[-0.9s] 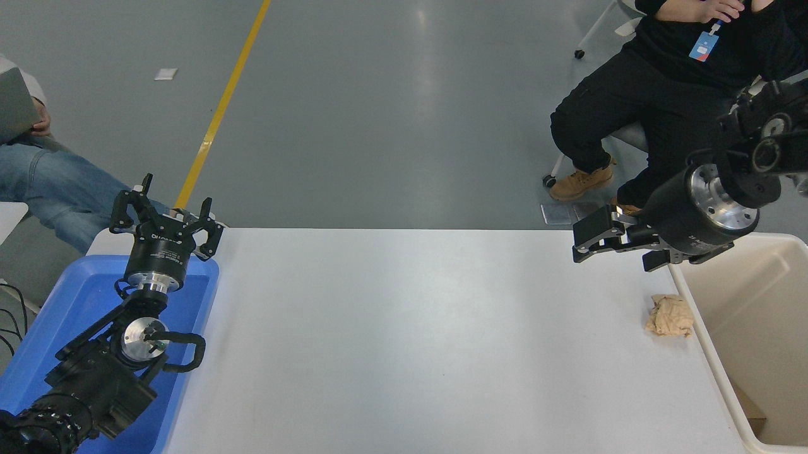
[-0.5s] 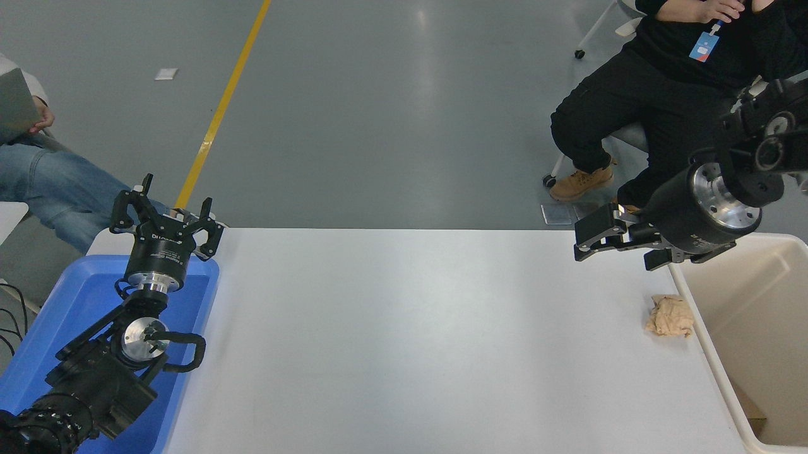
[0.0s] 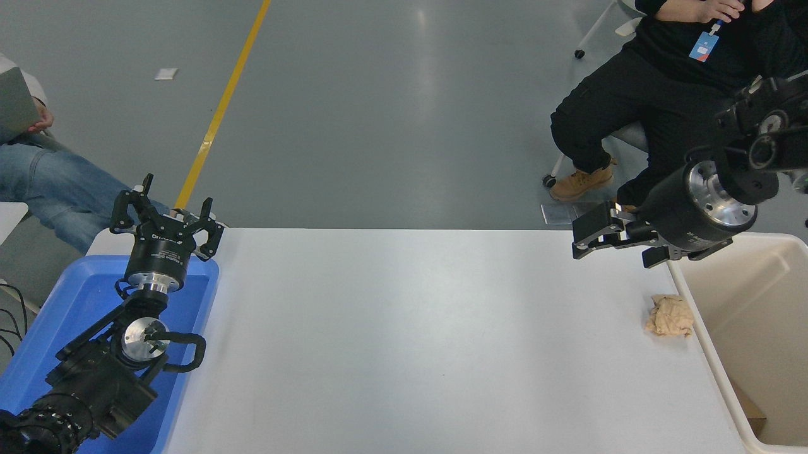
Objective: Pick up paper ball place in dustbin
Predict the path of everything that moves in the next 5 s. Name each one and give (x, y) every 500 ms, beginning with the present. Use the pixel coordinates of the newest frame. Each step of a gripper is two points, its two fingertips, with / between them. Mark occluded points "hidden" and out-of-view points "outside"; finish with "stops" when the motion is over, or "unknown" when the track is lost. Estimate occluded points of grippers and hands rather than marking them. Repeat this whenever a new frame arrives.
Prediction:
crumpled brown paper ball: (670, 317) (670, 317) (670, 317) (670, 317) (670, 317) (670, 317) (670, 316) (671, 306) (691, 254) (694, 184) (696, 132)
robot's right gripper: (578, 249)/(642, 257) (593, 247)/(657, 257) (630, 235)/(691, 250) (676, 240)/(733, 254) (694, 264)/(744, 287) (676, 286)/(720, 314) (662, 298)/(699, 321) (671, 308)/(671, 308) (697, 259)/(697, 259) (693, 189)/(693, 189) (696, 126)/(696, 126)

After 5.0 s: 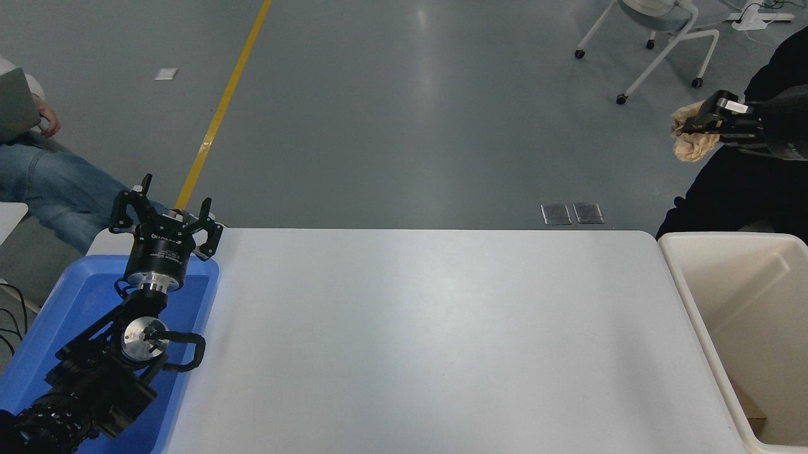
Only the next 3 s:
crumpled brown paper ball: (694, 131) (789, 149) hidden (794, 328) hidden hidden hidden
robot's right gripper: (696, 126)/(696, 126) (795, 138)/(795, 138) outside (803, 309)/outside (792, 299)/outside (750, 206)/(790, 242) (617, 160)/(664, 179)

